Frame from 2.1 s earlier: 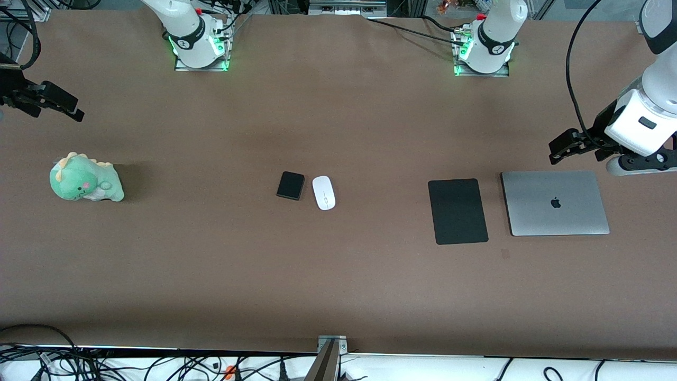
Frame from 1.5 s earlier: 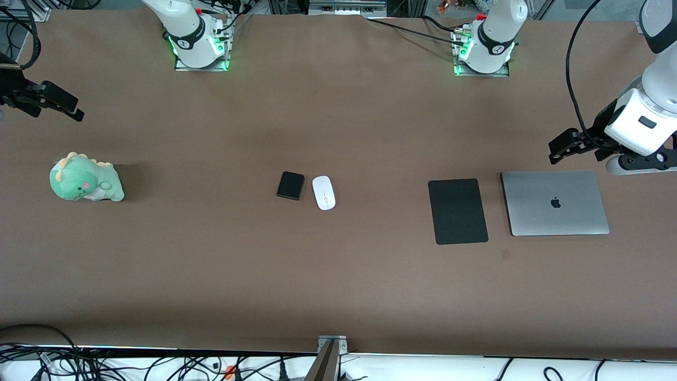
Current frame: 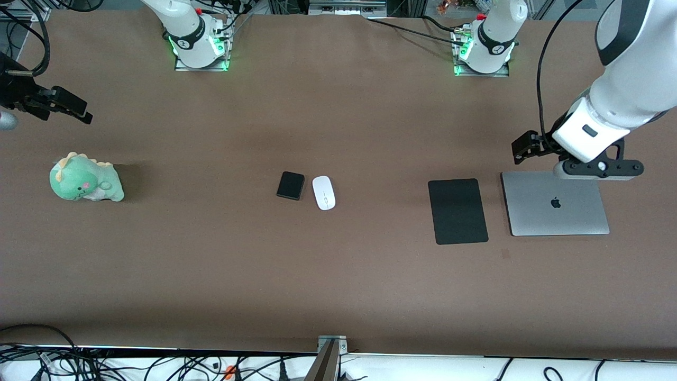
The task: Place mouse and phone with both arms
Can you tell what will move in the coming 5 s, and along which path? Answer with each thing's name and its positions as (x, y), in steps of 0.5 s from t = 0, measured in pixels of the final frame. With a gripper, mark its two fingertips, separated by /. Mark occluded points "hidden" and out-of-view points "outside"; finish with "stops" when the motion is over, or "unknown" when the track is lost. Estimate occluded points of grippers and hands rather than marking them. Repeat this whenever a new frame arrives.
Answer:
white computer mouse: (324, 193) (324, 193) (324, 193) (324, 193) (324, 193) (324, 193) (325, 194) (326, 195) hidden hidden (455, 212)
robot's left gripper: (517, 160)/(558, 161) (508, 165)/(549, 167) (447, 156)/(484, 156) (364, 169)/(396, 163) (328, 178)/(355, 171) (311, 183)/(337, 175) (312, 193)/(337, 185) (317, 195)/(334, 191) (343, 219)/(361, 216) (406, 234)/(425, 233) (439, 214)/(458, 214)
robot's right gripper: (50, 117)/(89, 121) (57, 120)/(95, 124) (79, 132)/(116, 134) (89, 135)/(126, 136) (89, 135)/(126, 136) (90, 135)/(127, 136) (90, 133)/(127, 135) (91, 132)/(127, 134) (91, 131)/(127, 132) (91, 129)/(127, 131) (142, 142)/(176, 148)

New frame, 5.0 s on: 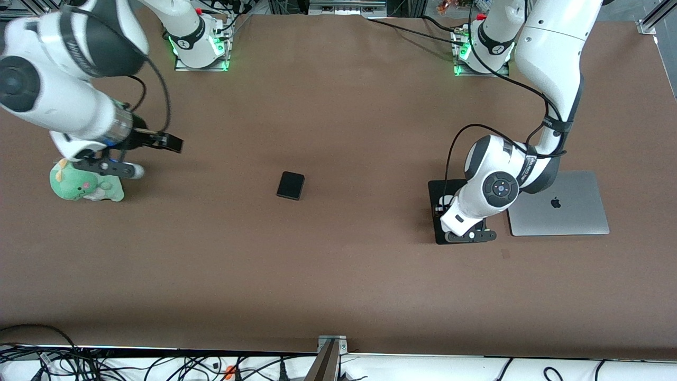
small black phone: (291, 185) (291, 185) (291, 185) (291, 185) (291, 185) (273, 190) (241, 197) (206, 197) (172, 185) stops
robot's left gripper: (440, 214)/(458, 214) (456, 215)/(476, 214) (458, 215)/(488, 214) (500, 183)/(536, 181) (554, 130)/(596, 128) (565, 128)/(609, 126) (556, 129)/(599, 128) (548, 126)/(592, 125) stops
robot's right gripper: (143, 143)/(178, 149) (217, 171)/(247, 178) (261, 186)/(289, 192) (275, 187)/(302, 191) (277, 182)/(302, 185) (279, 182)/(301, 185) (241, 194)/(264, 193) (188, 197)/(212, 196) (156, 185)/(179, 185) stops

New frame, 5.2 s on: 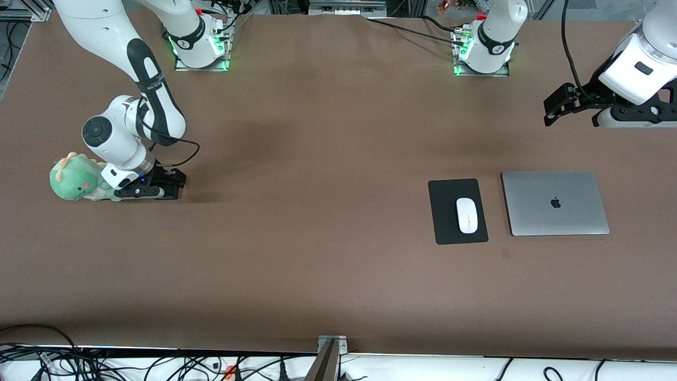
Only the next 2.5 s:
robot's right gripper: (155, 186)/(181, 185) (150, 185)/(177, 183) (121, 174)/(148, 171) (85, 143)/(116, 141) (51, 120)/(87, 119) (34, 104)/(75, 105)

